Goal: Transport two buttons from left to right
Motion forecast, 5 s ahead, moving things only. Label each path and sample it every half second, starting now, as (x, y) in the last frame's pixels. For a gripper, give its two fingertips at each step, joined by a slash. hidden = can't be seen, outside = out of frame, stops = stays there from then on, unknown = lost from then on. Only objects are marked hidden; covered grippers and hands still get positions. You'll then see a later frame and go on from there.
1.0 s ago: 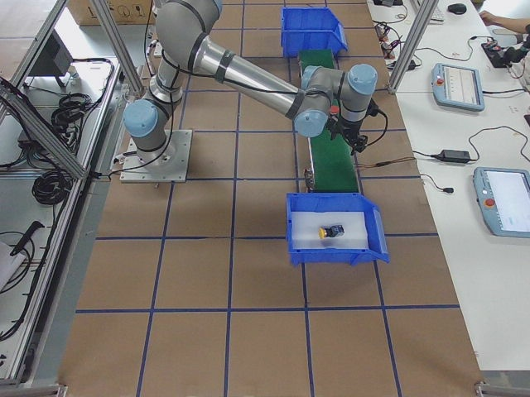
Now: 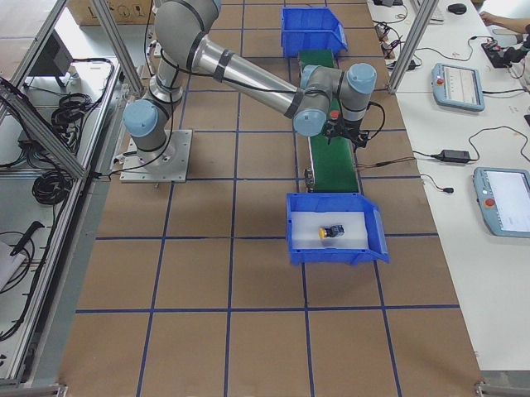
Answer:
red push button: (334, 117) (334, 120) (334, 122) (334, 126) (334, 130) (335, 134) (336, 139) (336, 141) (337, 144) (339, 144) (342, 145)

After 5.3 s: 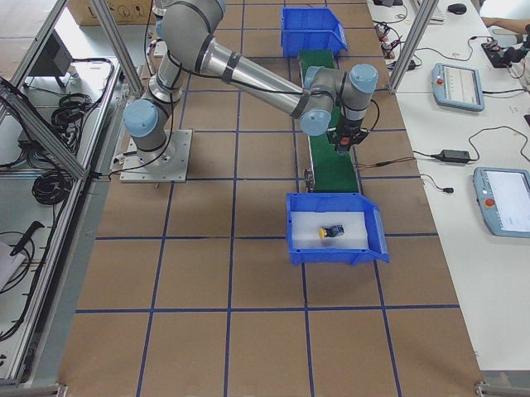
red push button: (343, 145) (340, 177) (336, 209) (332, 222) (328, 218) stops
robot's right gripper: (336, 149)/(347, 150) (340, 180)/(352, 182) (329, 218)/(343, 219) (325, 223)/(337, 222) (322, 221)/(334, 219) (319, 223)/(330, 221) (314, 223)/(333, 220) (309, 204)/(337, 199) (285, 157)/(316, 159) (272, 113)/(300, 126) (284, 69)/(303, 84)

